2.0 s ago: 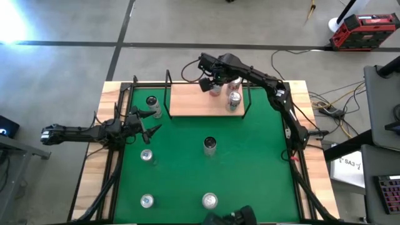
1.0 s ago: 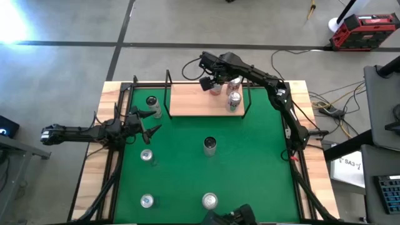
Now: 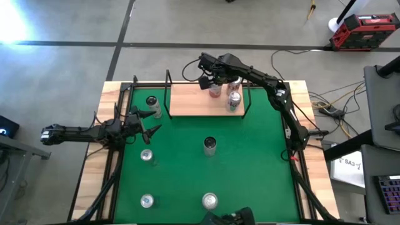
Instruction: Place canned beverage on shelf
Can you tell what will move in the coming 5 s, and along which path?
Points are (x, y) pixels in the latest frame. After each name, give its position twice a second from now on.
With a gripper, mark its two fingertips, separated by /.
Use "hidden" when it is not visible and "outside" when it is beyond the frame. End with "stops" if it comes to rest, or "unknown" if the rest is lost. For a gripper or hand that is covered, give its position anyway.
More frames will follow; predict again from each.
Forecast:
robot's right gripper: (209, 85)/(222, 81) (211, 96)/(225, 92) (205, 117)/(221, 116) (207, 153)/(224, 151) (208, 185)/(225, 183) (206, 197)/(220, 187) (203, 203)/(212, 187) (210, 212)/(213, 192) (213, 217)/(212, 197) (209, 215)/(209, 194) (208, 213)/(209, 194)

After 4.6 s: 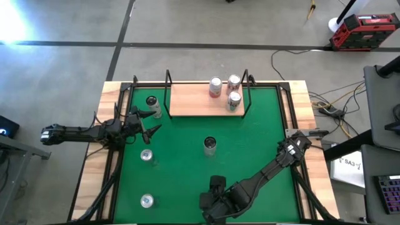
robot's right gripper: (208, 214)/(208, 194) (208, 213)/(209, 193) (208, 212)/(210, 193) (207, 208)/(210, 194) (214, 180)/(222, 169) (222, 151)/(232, 142) (219, 120)/(231, 114) (211, 104)/(222, 98) stops

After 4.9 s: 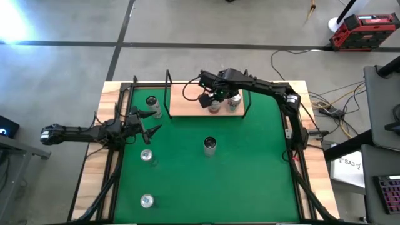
robot's right gripper: (209, 102)/(220, 98) (209, 102)/(220, 98) (209, 101)/(221, 97) (210, 100)/(222, 97) (209, 100)/(222, 96) (208, 100)/(222, 97) (208, 99)/(222, 96) (208, 95)/(223, 91) (212, 101)/(226, 96) (207, 133)/(223, 128) (205, 152)/(222, 151)

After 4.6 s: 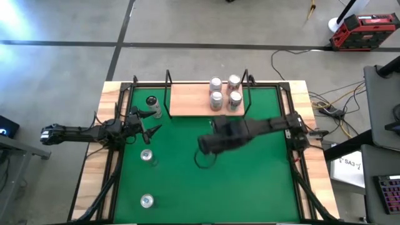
tall can with black lid: (210, 146) (210, 146) (210, 146) (210, 146) (210, 146) (210, 146) (210, 146) (208, 136) (209, 121) (209, 105) (211, 103)
robot's right gripper: (207, 139)/(224, 134) (203, 154)/(220, 153) (202, 154)/(218, 156) (203, 144)/(216, 155) (207, 137)/(215, 152) (206, 139)/(213, 154) (208, 141)/(213, 151) (203, 133)/(212, 139) (202, 121)/(213, 121) (201, 112)/(212, 107) (197, 109)/(205, 102)

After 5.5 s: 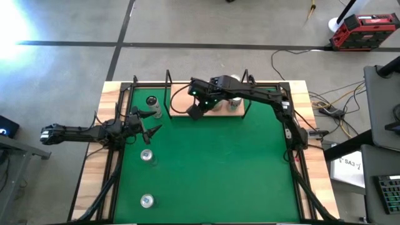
tall can with black lid: (211, 103) (206, 110) (202, 117) (198, 124) stops
robot's right gripper: (196, 112)/(204, 105) (194, 123)/(201, 116) (194, 126)/(201, 119) (194, 128)/(201, 121) (191, 126)/(201, 118) (188, 124)/(200, 115) (189, 128)/(202, 119) (189, 131)/(204, 124) (192, 136)/(207, 131) (197, 138)/(212, 133) (202, 135)/(217, 130)

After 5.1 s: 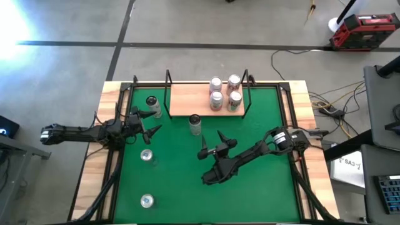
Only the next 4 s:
robot's right gripper: (203, 135)/(217, 130) (198, 137)/(213, 133) (187, 143)/(201, 139) (183, 151)/(197, 145) (168, 156)/(179, 145) (177, 146)/(191, 139) (185, 136)/(199, 131) (185, 127)/(199, 123) (189, 125)/(203, 121)

